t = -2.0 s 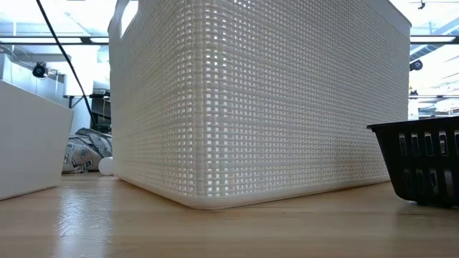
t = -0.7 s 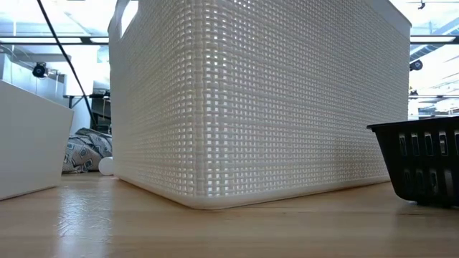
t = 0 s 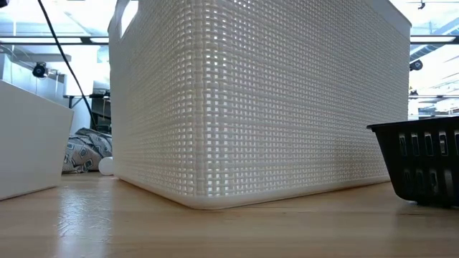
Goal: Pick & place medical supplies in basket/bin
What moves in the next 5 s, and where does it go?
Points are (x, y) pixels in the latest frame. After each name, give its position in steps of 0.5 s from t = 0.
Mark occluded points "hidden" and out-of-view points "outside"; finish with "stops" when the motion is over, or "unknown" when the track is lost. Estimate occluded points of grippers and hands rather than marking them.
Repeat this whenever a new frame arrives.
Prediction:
amber bottle with white cap: hidden hidden hidden hidden (45, 47) (120, 108) (148, 142) (132, 156) (122, 179) (122, 214) (119, 212)

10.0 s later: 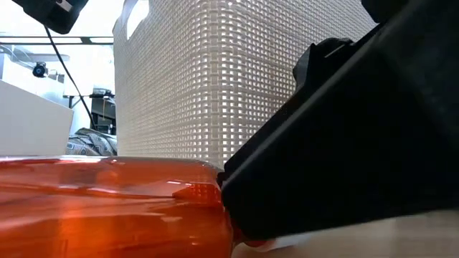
amber bottle with white cap: (118, 212) (123, 213) (127, 211) (133, 190) hidden hidden (458, 6) (456, 90) (455, 106) (452, 149) hidden

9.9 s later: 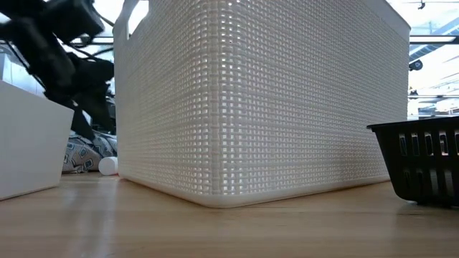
amber bottle with white cap: (125, 166) (125, 166) (124, 166) (121, 166) (120, 161) (122, 135) (123, 110) (123, 65) hidden hidden hidden
large white woven basket: (257, 95) (257, 95) (265, 96) (269, 96) stops

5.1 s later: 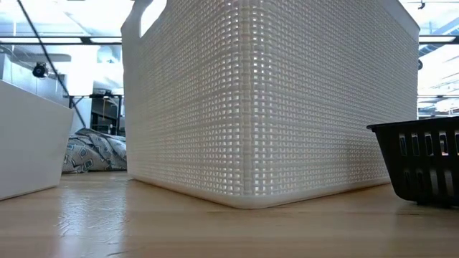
amber bottle with white cap: hidden hidden hidden hidden hidden (232, 102) (228, 170) (223, 215) (215, 214) stops
amber bottle with white cap: hidden hidden hidden hidden hidden (232, 102) (228, 170) (223, 215) (215, 214) stops

